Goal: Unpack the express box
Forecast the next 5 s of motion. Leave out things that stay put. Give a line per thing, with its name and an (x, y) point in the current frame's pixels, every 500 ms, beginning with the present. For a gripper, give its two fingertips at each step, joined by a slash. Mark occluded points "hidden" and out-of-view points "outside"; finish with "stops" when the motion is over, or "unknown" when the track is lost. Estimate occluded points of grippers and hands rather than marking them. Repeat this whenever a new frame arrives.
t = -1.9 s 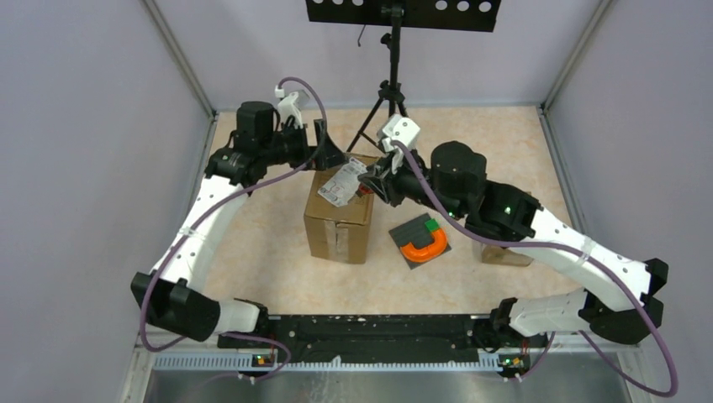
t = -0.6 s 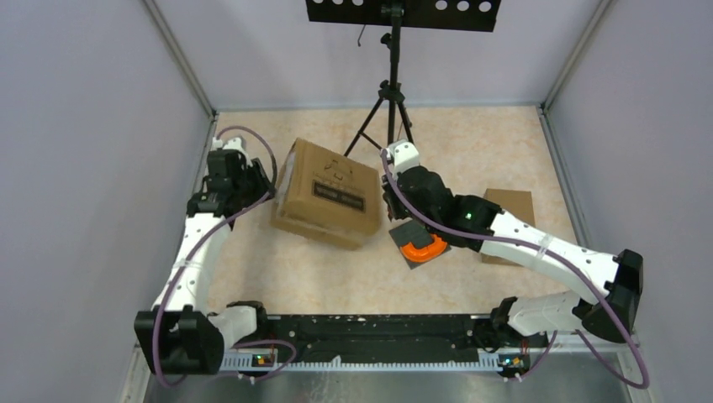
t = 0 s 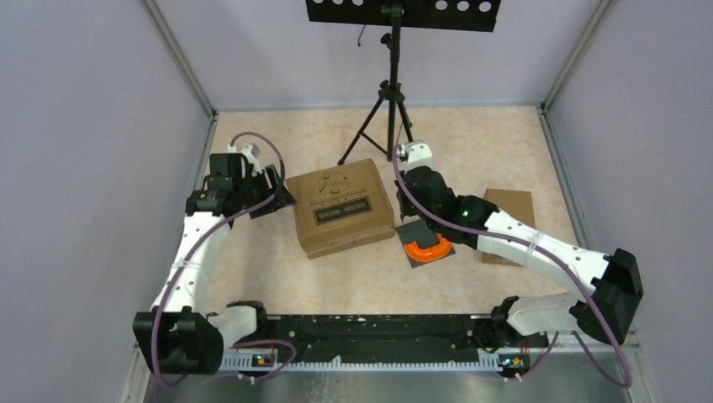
large taped cardboard box: (341, 208) (339, 208) (327, 203) (320, 198) (314, 193) (324, 192) (339, 192) (344, 193) (351, 199) stops
red box cutter: (402, 212) (401, 205) (395, 202) (389, 196) (383, 189) (385, 187) (390, 186) (399, 190) (409, 198) (418, 206) (418, 206)
robot's left gripper: (277, 208)/(295, 201) (300, 215)/(306, 211) (287, 211)/(287, 211) (286, 213)/(286, 213) (280, 209)/(280, 209) (299, 196)/(299, 196) (304, 199)/(304, 199) (305, 199)/(305, 199) (316, 198)/(316, 198) (298, 198)/(314, 196) (313, 192)/(316, 191)
robot's right gripper: (401, 192)/(406, 191) (401, 184)/(405, 183) (393, 183)/(397, 182) (390, 175)/(394, 174) (385, 173)/(389, 172) (386, 163)/(390, 161) (394, 169)/(398, 168) (396, 171)/(400, 170) (410, 183)/(414, 181) (414, 188)/(418, 187) (414, 188)/(418, 186)

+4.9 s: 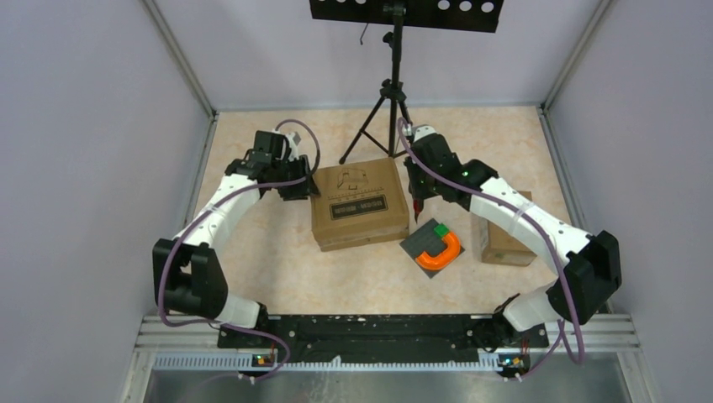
large taped cardboard box: (358, 205) (343, 200) (329, 190) (315, 188) (302, 192) (312, 193) (327, 205) (333, 215) (336, 219) stops
red box cutter: (418, 206) (417, 207) (415, 206) (394, 196) (372, 186) (359, 190) (361, 215) (380, 228) (388, 231) (371, 230) (354, 229)
robot's left gripper: (309, 196)/(319, 194) (301, 189)/(301, 189) (283, 193)/(283, 193) (283, 227)/(283, 227) (253, 213)/(268, 200) (267, 198)/(282, 181) (290, 204)/(306, 189) (285, 204)/(307, 190) (292, 164)/(315, 160) (316, 183)/(336, 183) (321, 191)/(340, 191)
robot's right gripper: (414, 188)/(418, 187) (414, 189)/(418, 187) (412, 187)/(417, 186) (393, 173)/(397, 172) (371, 168)/(375, 167) (347, 171)/(351, 170) (360, 199)/(365, 197) (378, 222)/(383, 220) (388, 202)/(392, 199) (366, 194)/(370, 189) (323, 207)/(324, 202)

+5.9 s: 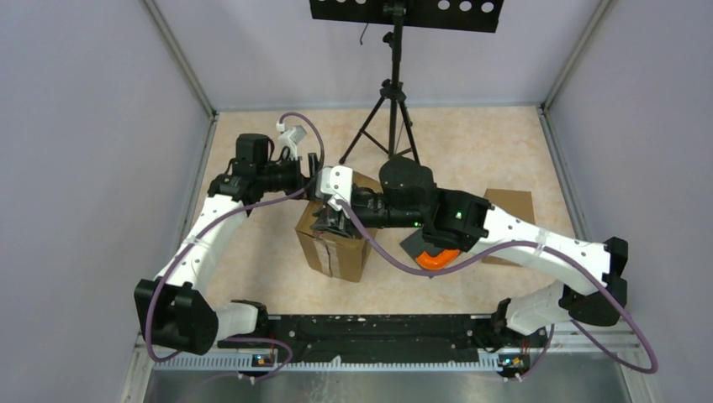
red box cutter: (323, 227) (322, 228) hidden hidden hidden hidden hidden (332, 234) (336, 232) (342, 228) (341, 229)
robot's right gripper: (311, 223)/(312, 217) (309, 225)/(310, 219) (310, 226)/(310, 220) (310, 228)/(311, 222) (313, 229)/(315, 223) (319, 228)/(321, 223) (320, 231)/(322, 226) (320, 221)/(322, 215) (330, 216)/(332, 210) stops

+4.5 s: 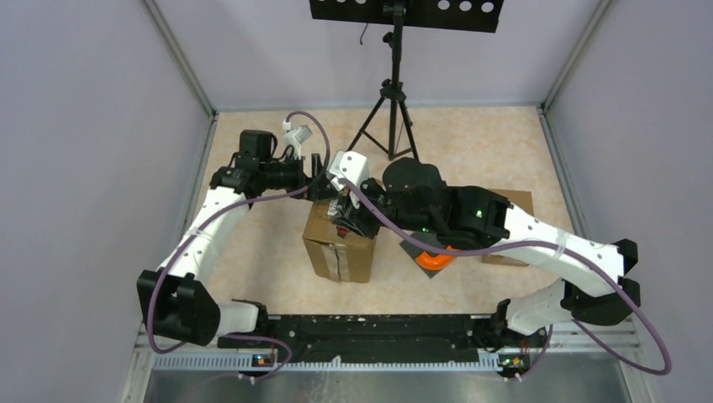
red box cutter: (342, 228) (341, 230) (341, 231) (340, 233) (341, 236) (342, 238) (346, 237) (343, 236) (335, 236) (332, 241) (340, 242)
robot's right gripper: (333, 215)/(336, 210) (333, 214)/(335, 209) (333, 214)/(335, 209) (332, 218)/(335, 213) (333, 221)/(335, 216) (334, 226)/(336, 221) (340, 225)/(342, 220) (334, 224)/(336, 219) (320, 221)/(323, 216) (320, 232)/(321, 227) (327, 235)/(328, 230)

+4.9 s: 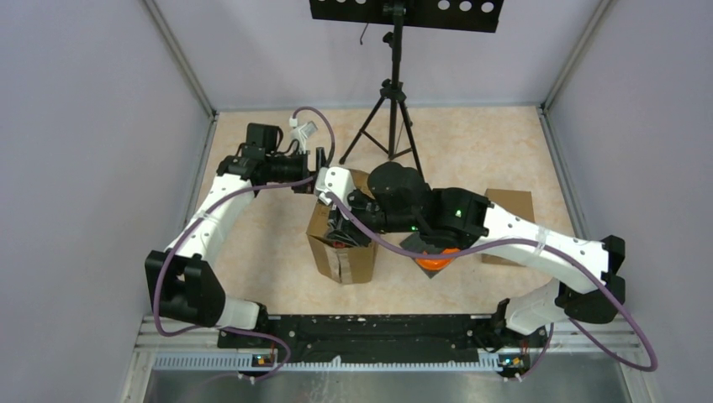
large taped cardboard box: (343, 226) (346, 228) (341, 227) (335, 225) (332, 224) (331, 221) (325, 215) (319, 209) stops
red box cutter: (339, 242) (344, 245) (342, 236) (337, 226) (344, 212) (360, 193) (360, 180) (360, 167) (352, 182) (343, 198) (339, 208)
robot's left gripper: (327, 190)/(344, 190) (328, 193)/(345, 191) (314, 198)/(334, 191) (305, 205)/(323, 191) (292, 213)/(309, 193) (290, 195)/(315, 182) (290, 209)/(315, 197) (287, 207)/(310, 191) stops
robot's right gripper: (326, 233)/(327, 228) (331, 239)/(333, 234) (335, 224)/(338, 220) (325, 200)/(329, 197) (332, 196)/(337, 193) (374, 166)/(379, 164) (337, 168)/(341, 166) (343, 146)/(347, 143) (358, 170)/(363, 167) (345, 191)/(350, 188) (339, 189)/(344, 186)

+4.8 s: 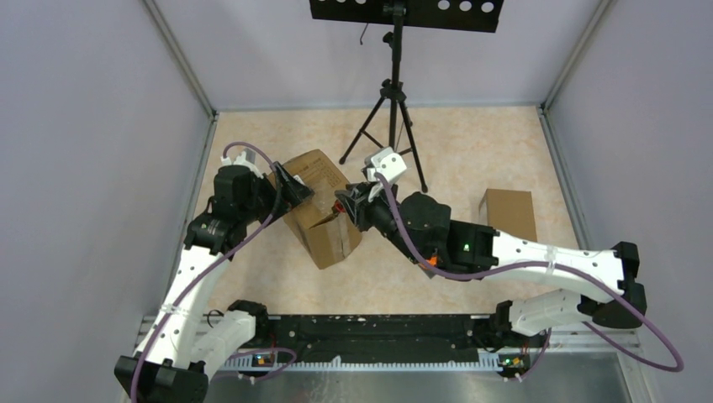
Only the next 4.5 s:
red box cutter: (339, 207) (339, 210) (340, 213) (343, 217) (350, 227) (361, 240) (387, 247) (405, 252) (398, 250) (388, 247)
robot's left gripper: (288, 207)/(311, 191) (288, 208)/(311, 191) (289, 208)/(311, 191) (290, 208)/(312, 192) (290, 209)/(311, 192) (289, 208)/(311, 191) (286, 197)/(313, 186) (284, 195)/(313, 189) stops
robot's right gripper: (340, 189)/(344, 186) (339, 192)/(343, 189) (339, 197)/(343, 194) (343, 203)/(348, 200) (348, 209)/(353, 207) (359, 226)/(363, 223) (399, 196)/(403, 195) (401, 241)/(404, 240) (399, 228)/(416, 226) (366, 239)/(393, 222)

